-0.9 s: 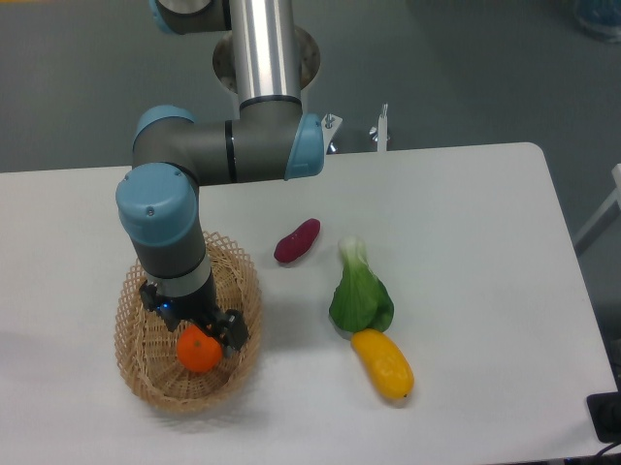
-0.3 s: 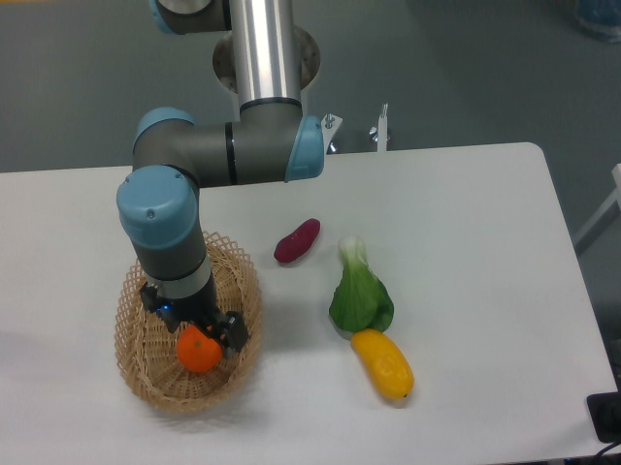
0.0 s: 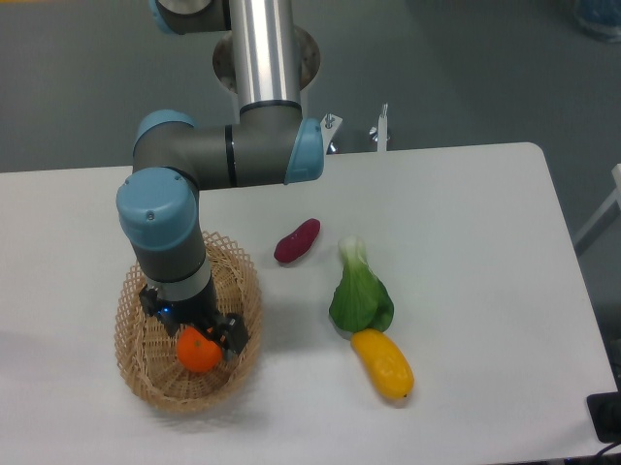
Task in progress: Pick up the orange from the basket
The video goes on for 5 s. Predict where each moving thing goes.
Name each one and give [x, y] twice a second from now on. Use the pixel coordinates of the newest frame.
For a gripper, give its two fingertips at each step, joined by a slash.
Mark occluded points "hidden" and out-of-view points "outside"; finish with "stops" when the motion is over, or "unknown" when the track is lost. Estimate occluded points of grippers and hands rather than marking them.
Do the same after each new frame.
orange: [198, 351] [198, 351] [198, 351] [198, 351] [198, 351] [198, 351] [198, 353] [207, 352] [259, 332] [309, 315] [321, 310]
gripper: [229, 354]/[178, 331] [219, 362]/[167, 343] [221, 354]/[173, 334] [221, 354]/[175, 333] [222, 355]/[177, 334] [222, 356]/[181, 337] [217, 356]/[185, 342] [219, 360]/[186, 344] [278, 336]/[244, 317] [338, 328]/[302, 306] [340, 318]/[303, 297]

